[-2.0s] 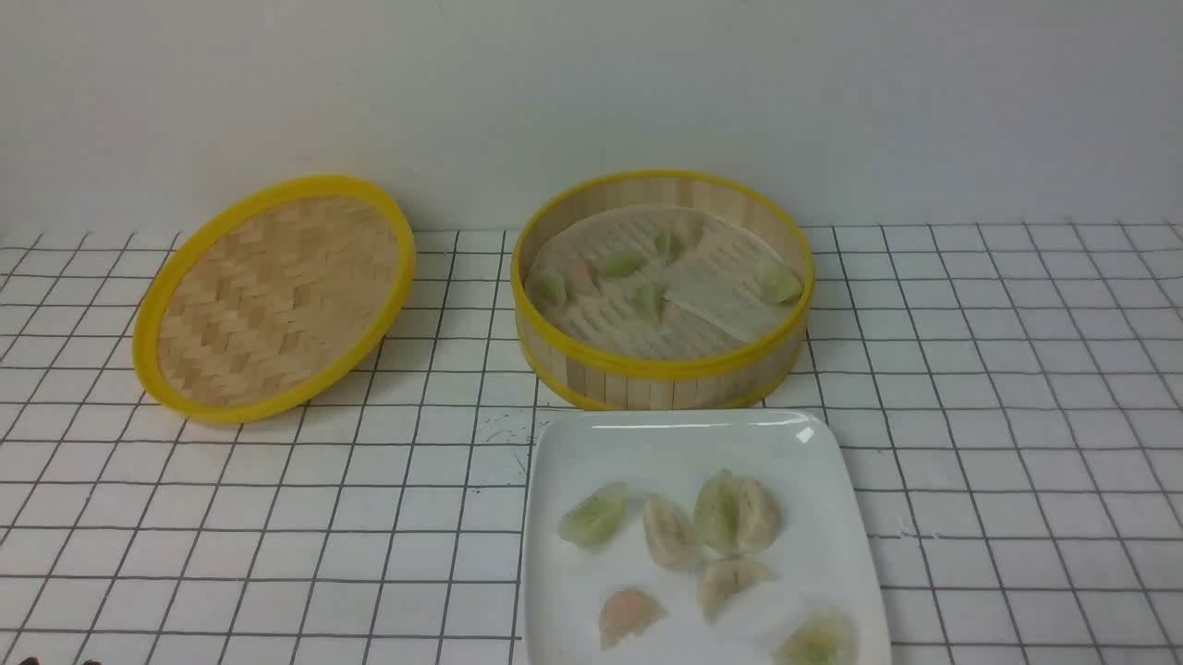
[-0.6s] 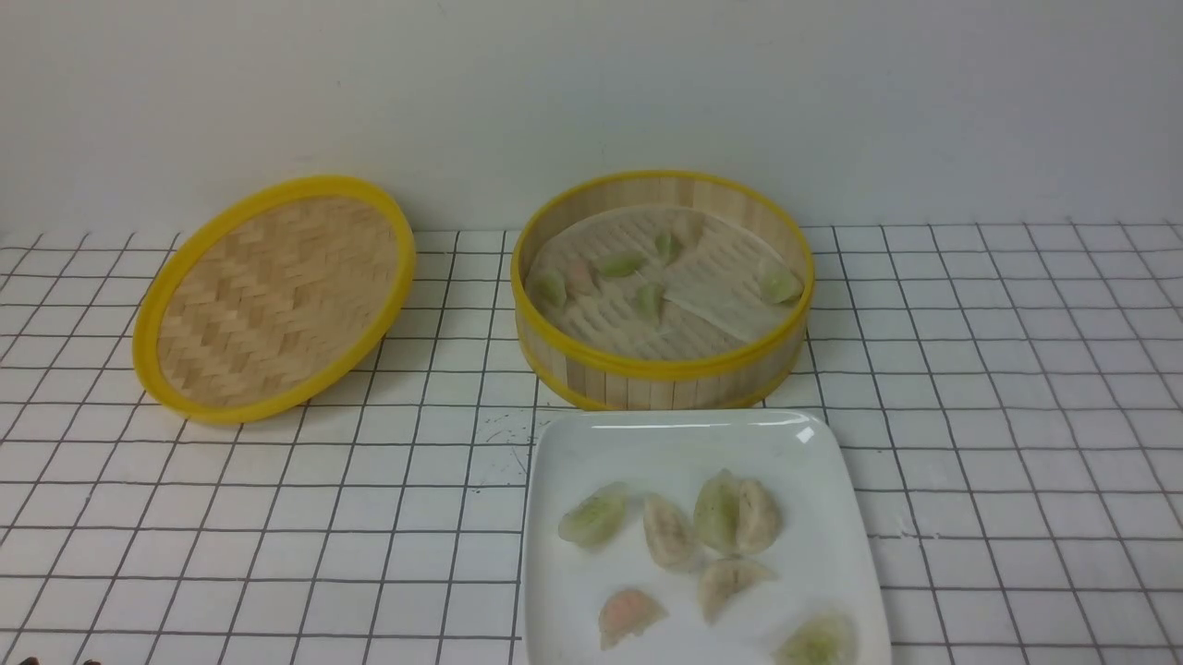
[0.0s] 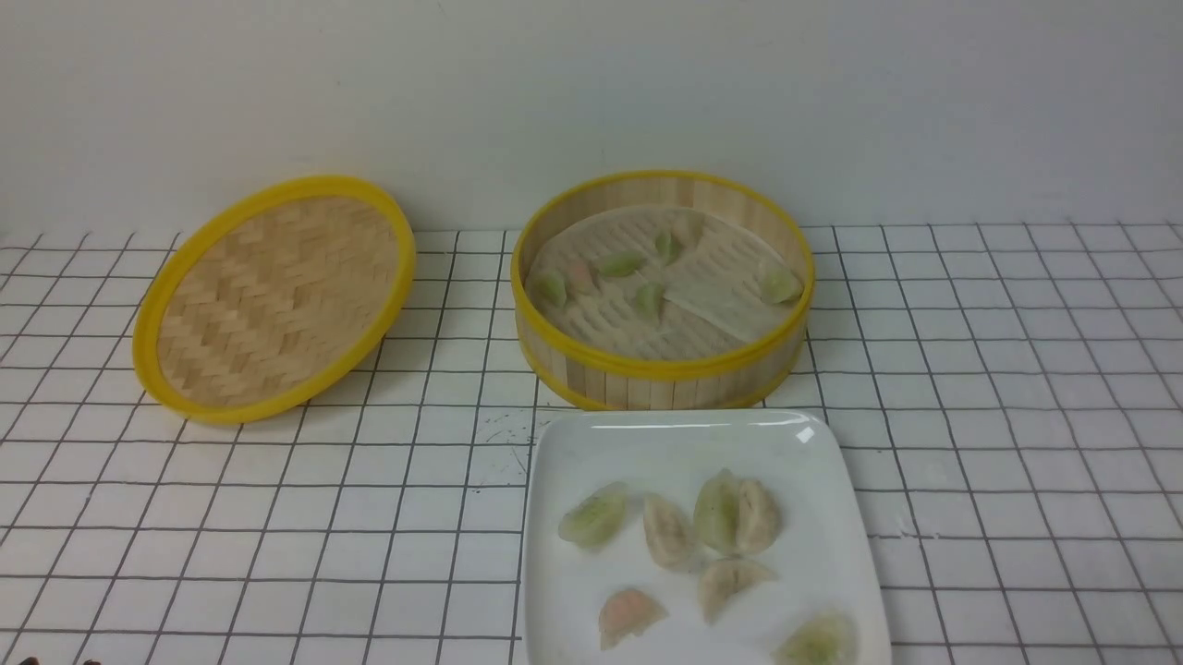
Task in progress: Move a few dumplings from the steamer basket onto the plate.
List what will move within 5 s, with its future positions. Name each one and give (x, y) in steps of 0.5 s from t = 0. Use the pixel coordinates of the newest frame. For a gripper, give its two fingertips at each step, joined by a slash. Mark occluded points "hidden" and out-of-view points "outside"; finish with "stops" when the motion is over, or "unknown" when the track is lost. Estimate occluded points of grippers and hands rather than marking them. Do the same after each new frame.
robot's right gripper: outside outside outside outside outside outside outside outside (1095, 226)/(1133, 223) (819, 197)/(847, 190) (777, 185)/(808, 172)

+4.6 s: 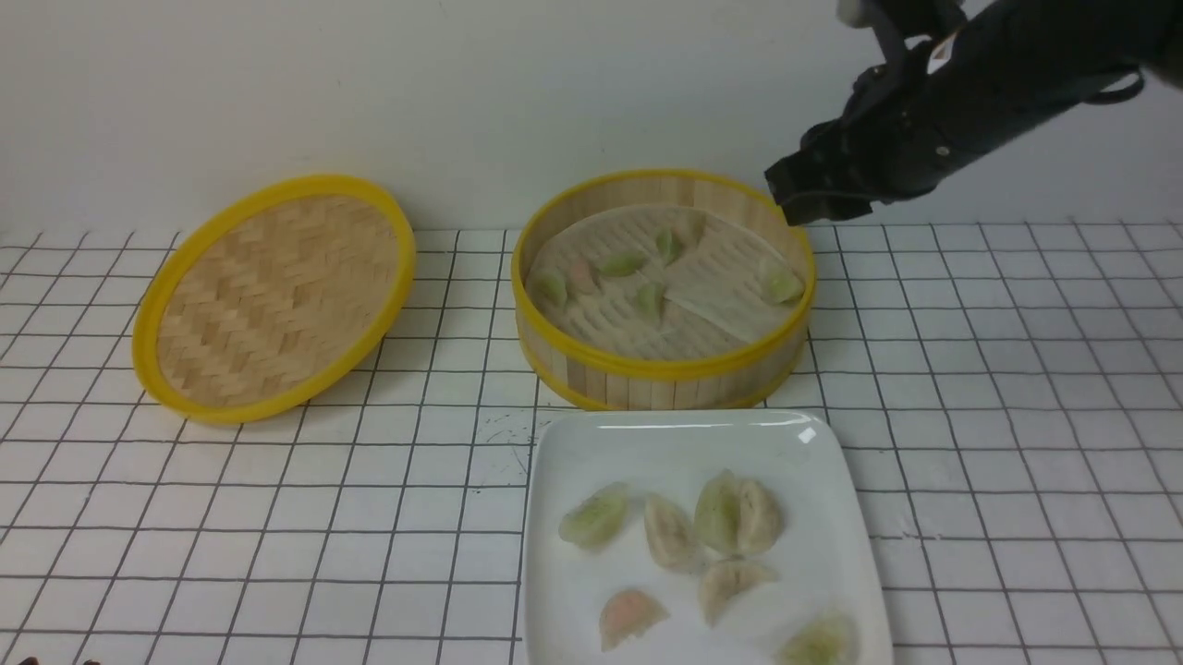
robot's right gripper: (795, 208)/(823, 199) (774, 197)/(804, 183) (763, 217)/(799, 196) (752, 246)/(789, 224) (767, 260)/(803, 238) (760, 260)/(795, 237) (742, 279)/(775, 254) (749, 278)/(782, 252) (757, 273)/(794, 252) (753, 281)/(791, 262) (728, 305)/(764, 289)

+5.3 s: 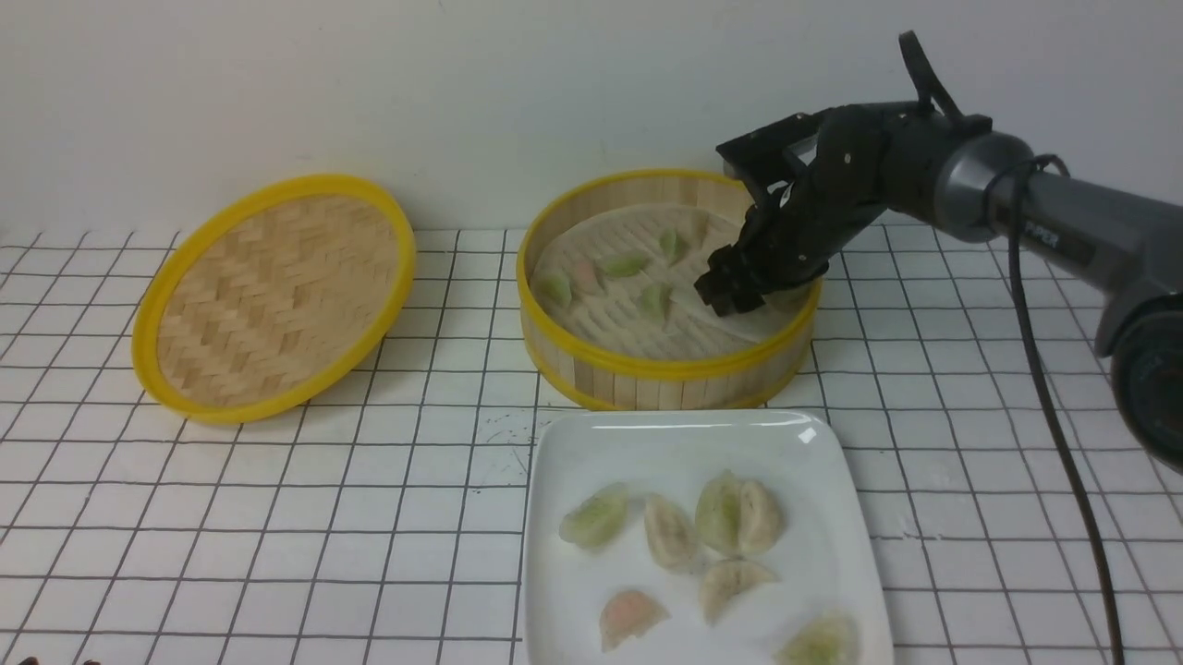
pale green dumpling: hidden (786, 283) (786, 283) (786, 283) (789, 283) (789, 281) (782, 283) (774, 286) (765, 289) (752, 292) (752, 292)
robot's right gripper: (723, 301)/(758, 284) (722, 260)/(757, 241) (742, 262)/(777, 239) (747, 280)/(780, 257) (756, 280)/(788, 255) (758, 254)/(791, 229) (756, 273)/(789, 249) (756, 290)/(789, 267) (717, 288)/(750, 268) (711, 255)/(744, 233) (725, 249)/(758, 228)

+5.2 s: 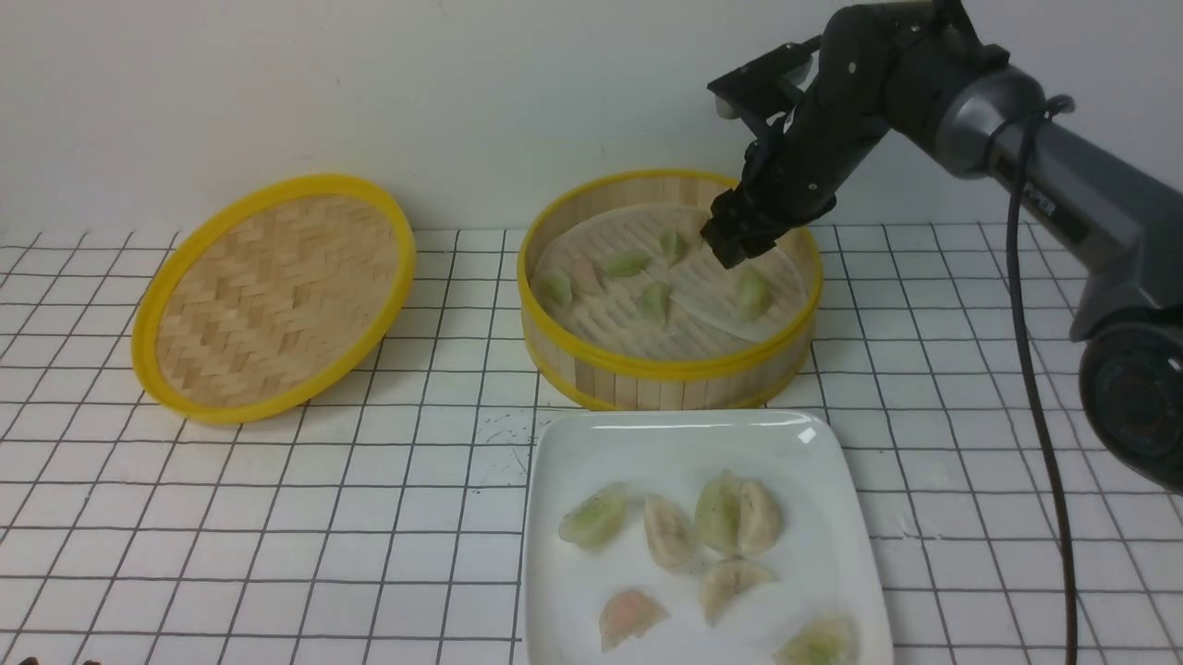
pale green dumpling: (752, 292) (752, 292) (754, 296) (752, 293) (751, 276) (752, 249) (749, 214) (745, 176) (743, 142) (746, 101) (752, 52)
robot's right gripper: (727, 255)/(761, 234) (725, 291)/(759, 272) (727, 296)/(761, 278) (734, 293)/(758, 279) (734, 288)/(752, 278) (737, 248)/(753, 238) (731, 181)/(748, 170) (721, 164)/(739, 155) (724, 127)/(744, 120) (733, 63)/(755, 57) (734, 26)/(757, 21)

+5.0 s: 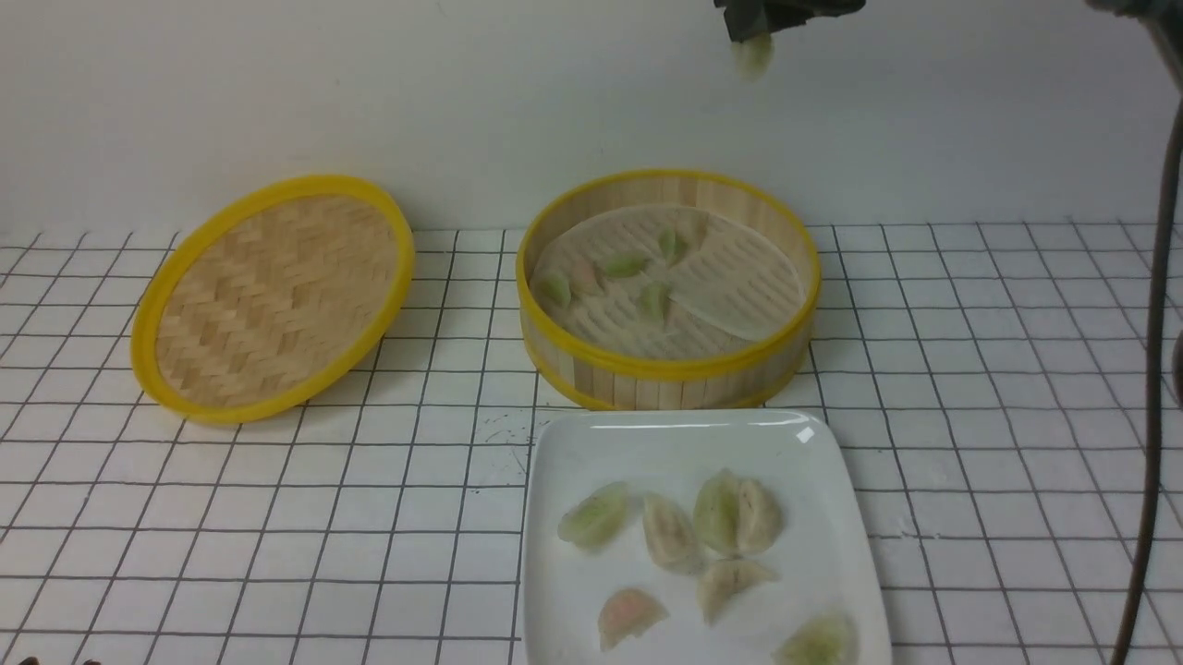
pale green dumpling: (752, 52) (747, 37) (728, 52) (744, 69) (771, 57) (808, 9) hidden (763, 142) (742, 138) (703, 125) (684, 116)
robot's right gripper: (734, 26)/(757, 21) (728, 11)/(752, 7) (717, 24)/(740, 26) (713, 49)/(734, 53) (762, 58)/(783, 53) outside outside (772, 62)/(795, 59) (721, 113)/(742, 115) (695, 102)/(715, 109) (642, 61)/(660, 76)

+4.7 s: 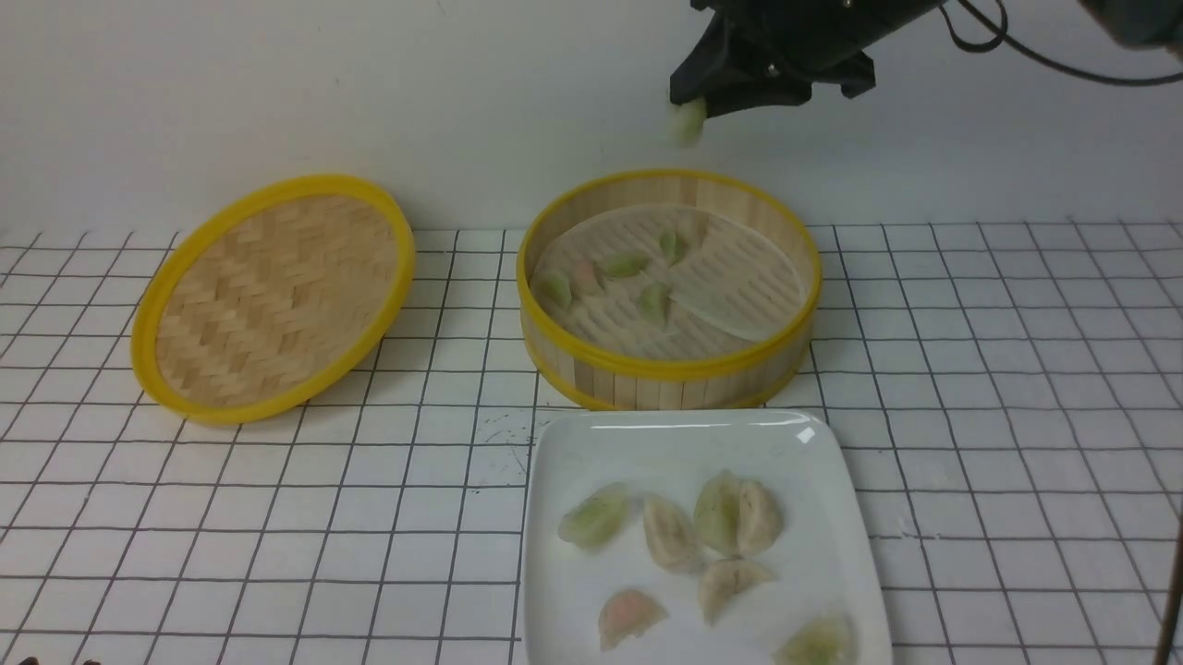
pale green dumpling: (686, 118) (683, 115) (680, 112) (677, 113) (684, 109) (726, 70) (787, 62) (814, 28) (815, 2) (806, 78) (775, 56)
robot's right gripper: (675, 91)/(695, 101) (662, 45)/(679, 62) (715, 22)/(731, 39) (676, 89)/(688, 107) (683, 80)/(695, 97) (722, 50)/(736, 54) (783, 47)/(794, 39) (801, 20)/(814, 14) outside (796, 57)/(810, 55) (773, 38)/(786, 35)

